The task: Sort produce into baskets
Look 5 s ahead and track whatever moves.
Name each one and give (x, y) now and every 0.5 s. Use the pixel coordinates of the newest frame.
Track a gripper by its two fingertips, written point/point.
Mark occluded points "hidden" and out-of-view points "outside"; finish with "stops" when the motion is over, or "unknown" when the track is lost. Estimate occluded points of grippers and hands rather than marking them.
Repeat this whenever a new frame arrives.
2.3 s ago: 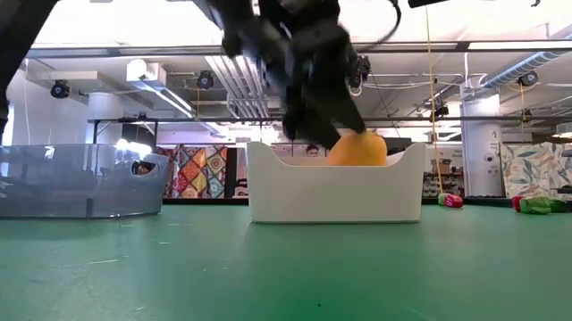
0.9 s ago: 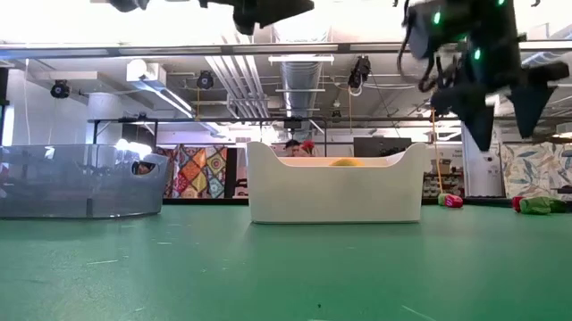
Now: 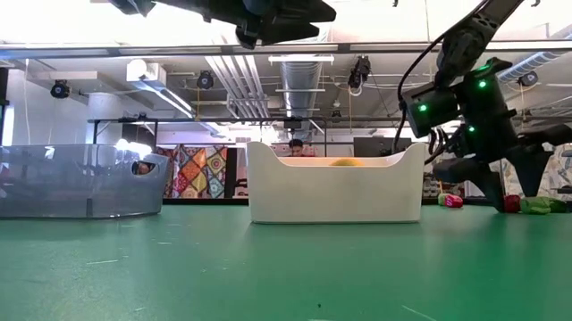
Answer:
robot's left gripper: (320, 31)/(335, 17) (320, 32)/(335, 19) (312, 42)/(330, 31) (243, 65)/(257, 58) (210, 84)/(222, 75) (240, 129)/(253, 123) (283, 166)/(277, 167) (282, 200)/(277, 198) (294, 194)/(285, 193) (287, 198)/(275, 199) (289, 198)/(279, 200)
robot's right gripper: (507, 207)/(533, 197) (502, 208)/(519, 201) (426, 178)/(431, 176) (315, 187)/(319, 188) (289, 190)/(298, 191) (328, 131)/(338, 130) (388, 97)/(392, 100) (402, 114)/(407, 114) stops

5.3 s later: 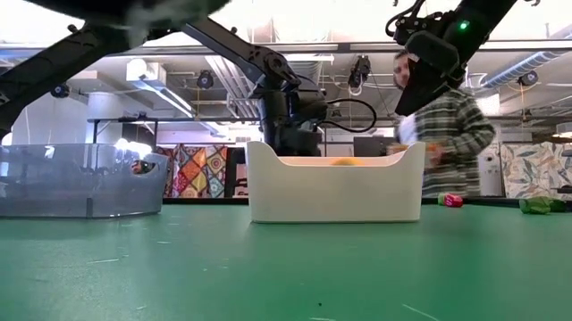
small red pepper: hidden hidden hidden hidden hidden (236, 130) (133, 156) (75, 199) (72, 205) stops
robot's left gripper: (293, 198)/(278, 201) (298, 198)/(279, 201) (301, 198)/(292, 200) (295, 199)/(291, 200) (281, 169)/(279, 169) (245, 128)/(245, 126) (128, 126)/(129, 125) (66, 184)/(70, 185) (101, 162)/(108, 162) (131, 150)/(141, 153) (119, 184)/(122, 189)
robot's right gripper: (399, 112)/(404, 112) (399, 112)/(404, 112) (399, 112)/(404, 113) (399, 112)/(404, 113) (399, 112)/(404, 112) (396, 109)/(401, 110) (397, 113)/(401, 113) (400, 125)/(402, 126) (421, 122)/(419, 124) (422, 118)/(422, 121) (426, 126)/(426, 128)

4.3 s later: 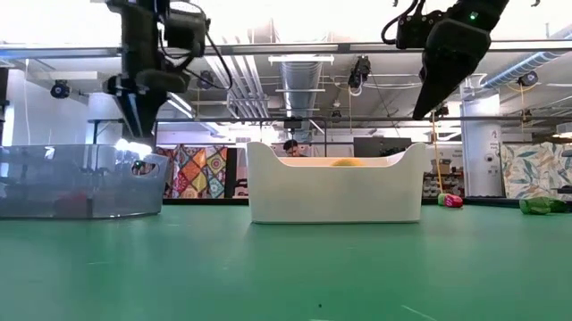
small red pepper: hidden hidden hidden hidden hidden hidden (81, 127) (54, 195) (21, 205) stops
robot's left gripper: (138, 137)/(146, 139) (124, 171)/(131, 175) (114, 190)/(114, 196) (111, 196)/(107, 204) (110, 203)/(104, 207) (106, 175)/(106, 175) (89, 124)/(88, 122) (54, 175)/(54, 176) (76, 163)/(77, 164) (135, 131)/(148, 134) (145, 160)/(158, 162)
robot's right gripper: (417, 114)/(416, 117) (427, 124)/(427, 126) (427, 128)/(428, 130) (420, 124)/(422, 128) (420, 124)/(423, 128) (431, 129)/(432, 132) (406, 111)/(403, 117) (453, 86)/(436, 101) (473, 100)/(459, 109) (458, 105)/(449, 114) (470, 103)/(455, 110)

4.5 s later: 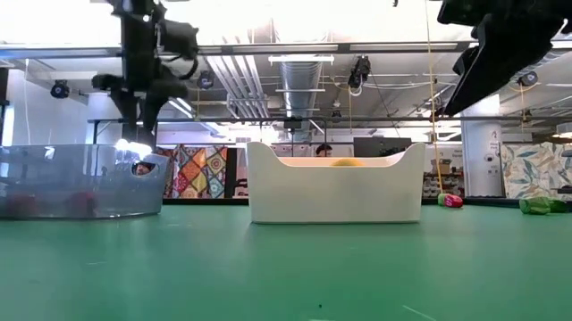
robot's left gripper: (135, 131)/(148, 134) (145, 160)/(158, 162) (138, 180)/(150, 183) (141, 182)/(154, 186) (135, 186)/(136, 186) (131, 192)/(131, 192) (131, 194)/(131, 194) (169, 174)/(169, 174) (161, 181)/(170, 183) (155, 189)/(167, 190) (143, 195)/(155, 198)
robot's right gripper: (458, 105)/(449, 114) (470, 103)/(455, 110) (491, 133)/(478, 136) (498, 141)/(482, 141) (495, 144)/(480, 142) (495, 149)/(481, 146) stops

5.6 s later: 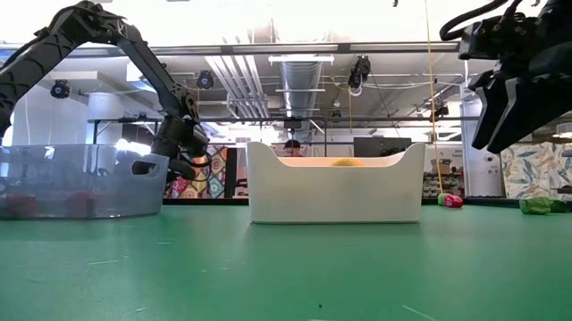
small red pepper: hidden hidden (164, 198) (177, 201) (180, 202) (180, 202) (180, 202) (180, 202) (177, 193) (154, 128) (100, 146)
robot's left gripper: (137, 197)/(148, 200) (139, 196)/(144, 198) (152, 144)/(153, 144) (178, 146)/(181, 147) (160, 182)/(166, 185) (177, 181)/(182, 181) (181, 198)/(183, 197) (178, 207)/(178, 207) (179, 202)/(179, 202) (179, 125)/(179, 125) (97, 139)/(98, 138)
robot's right gripper: (492, 149)/(478, 145) (492, 149)/(478, 146) (471, 141)/(460, 136) (468, 141)/(458, 139) (488, 154)/(478, 151) (456, 153)/(449, 151) (435, 149)/(431, 149) (435, 149)/(431, 149) (436, 149)/(435, 151) (431, 134)/(431, 141) (497, 72)/(487, 95)

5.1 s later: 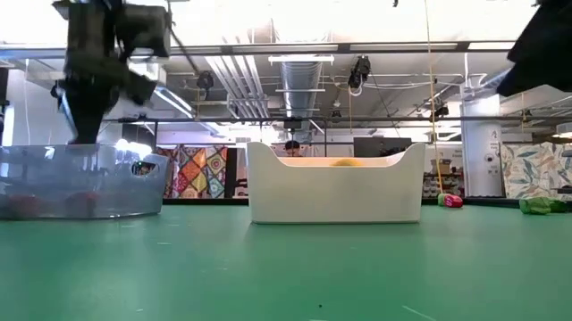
small red pepper: (80, 204) (82, 204) (95, 204) stops
small red pepper: (85, 160) (91, 193) (111, 203) stops
robot's left gripper: (86, 154)/(87, 154) (93, 188)/(95, 187) (177, 98)/(180, 77) outside outside outside outside (197, 59)/(176, 10) (269, 122)/(262, 80) (357, 226)/(382, 237) (372, 237)/(389, 249)
robot's right gripper: (514, 64)/(503, 91) (556, 106)/(548, 125) outside outside outside outside outside (381, 240)/(369, 231) (370, 79)/(357, 93) outside outside/(417, 6)

